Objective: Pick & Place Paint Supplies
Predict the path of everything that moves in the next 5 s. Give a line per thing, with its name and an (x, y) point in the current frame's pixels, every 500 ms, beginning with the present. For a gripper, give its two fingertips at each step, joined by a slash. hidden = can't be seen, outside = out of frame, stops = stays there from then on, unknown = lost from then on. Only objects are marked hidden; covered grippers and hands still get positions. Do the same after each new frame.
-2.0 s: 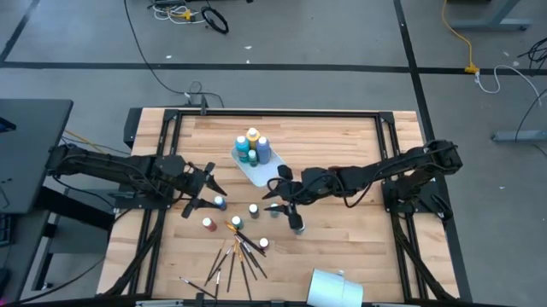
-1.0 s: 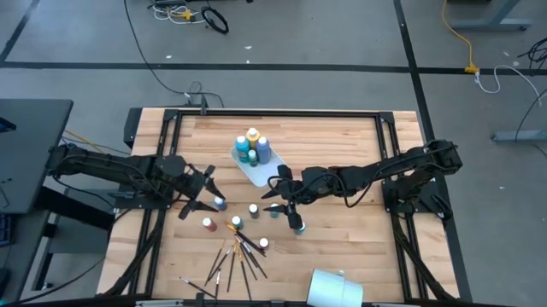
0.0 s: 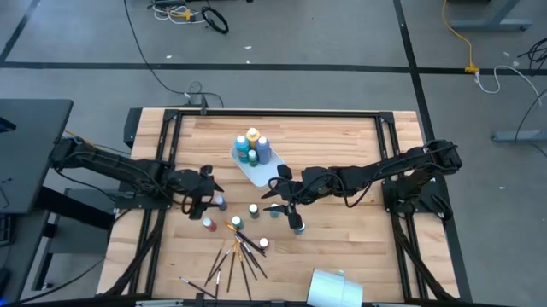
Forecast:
small blue paint bottle: (220, 203) (220, 203) (222, 197) (229, 161) (237, 157) stops
robot's left gripper: (223, 192)/(220, 206) (223, 192)/(222, 205) (224, 194)/(224, 201) (236, 151)/(238, 159) (242, 152)/(244, 158) (240, 148)/(243, 154) (240, 144)/(244, 154) (244, 158)/(244, 168) (237, 191)/(234, 202) (218, 215)/(215, 228) (209, 215)/(208, 229)

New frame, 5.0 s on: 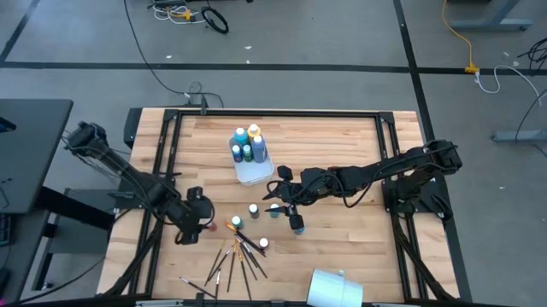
small red paint bottle: (209, 224) (210, 223) (223, 210) (229, 177) (236, 159) (242, 159) stops
robot's left gripper: (209, 215)/(208, 229) (209, 218)/(209, 226) (222, 206)/(221, 215) (231, 174)/(231, 182) (236, 153)/(237, 160) (239, 155)/(239, 161) (240, 152)/(241, 159) (240, 152)/(241, 159) (241, 146)/(242, 156) (242, 145)/(244, 156) (230, 151)/(230, 163)

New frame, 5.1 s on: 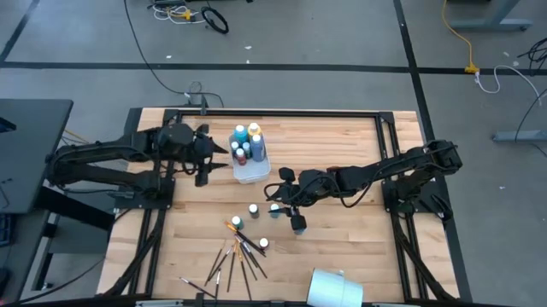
small teal paint bottle: (274, 211) (274, 211) (274, 211) (274, 211) (273, 208) (269, 201) (267, 189) (265, 175) (264, 160) stops
robot's left gripper: (228, 153)/(228, 165) (234, 172)/(232, 183) stops
robot's right gripper: (269, 212)/(267, 202) (270, 213)/(268, 202) (272, 214)/(270, 204) (271, 213)/(269, 203) (272, 211)/(271, 202) (271, 211)/(270, 205) (258, 168)/(258, 160) (263, 155)/(264, 149) (262, 159)/(264, 153) (260, 159)/(262, 152) (257, 162)/(259, 154)

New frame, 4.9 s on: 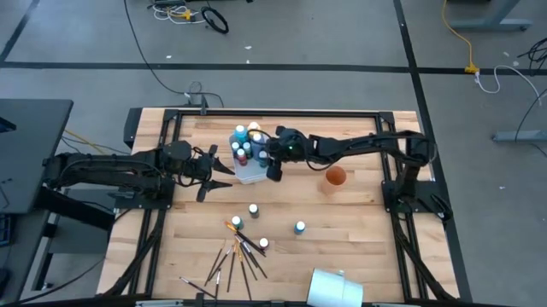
small gray paint bottle: (254, 211) (254, 211) (253, 210) (253, 208) (252, 202) (251, 179) (250, 160) (250, 160) (252, 157) stops
robot's right gripper: (258, 159)/(260, 151) (255, 195)/(254, 184) (254, 210)/(252, 198) (252, 213)/(251, 201) (248, 202)/(248, 196) (244, 162)/(246, 156) (249, 158)/(252, 152) (249, 158)/(252, 151) (248, 155)/(251, 147) (247, 154)/(251, 144) (242, 182)/(242, 171)

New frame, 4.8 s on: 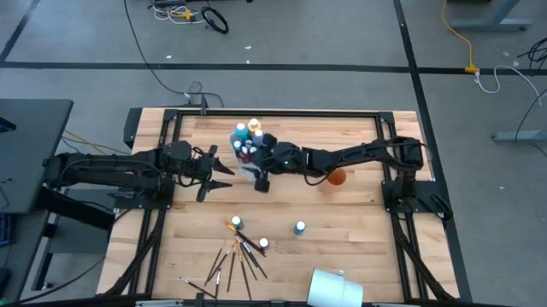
small maroon paint bottle: (264, 245) (264, 245) (264, 245) (264, 245) (264, 245) (263, 244) (260, 233) (260, 185) (260, 158) stops
robot's right gripper: (242, 168)/(244, 157) (245, 208)/(242, 196) (256, 247)/(250, 236) (261, 249)/(255, 239) (263, 252)/(258, 242) (262, 249)/(258, 243) (258, 238)/(254, 232) (255, 179)/(254, 172) (255, 157)/(256, 151) (255, 163)/(255, 157) (253, 160)/(254, 152)

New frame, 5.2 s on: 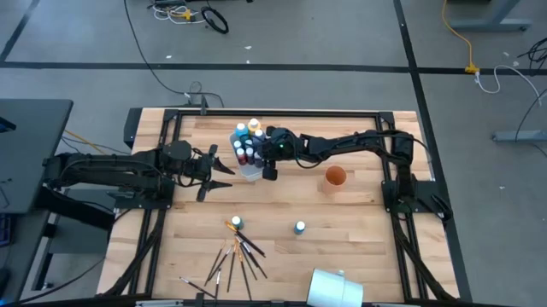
small dark green paint bottle: (238, 223) (238, 223) (238, 223) (238, 223) (238, 223) (237, 223) (237, 223) (238, 214) (243, 171) (245, 157) (244, 161)
robot's left gripper: (235, 174)/(232, 185) (235, 174)/(232, 185) (233, 185)/(228, 195) (240, 203)/(234, 214) (242, 216)/(236, 226) (243, 220)/(237, 229) (242, 219)/(236, 228) (242, 218)/(238, 225) (248, 161)/(249, 169) (245, 154)/(248, 160) (243, 153)/(247, 160)
robot's right gripper: (253, 160)/(254, 151) (248, 173)/(247, 163) (252, 201)/(250, 191) (275, 217)/(272, 207) (287, 216)/(283, 205) (294, 213)/(291, 203) stops

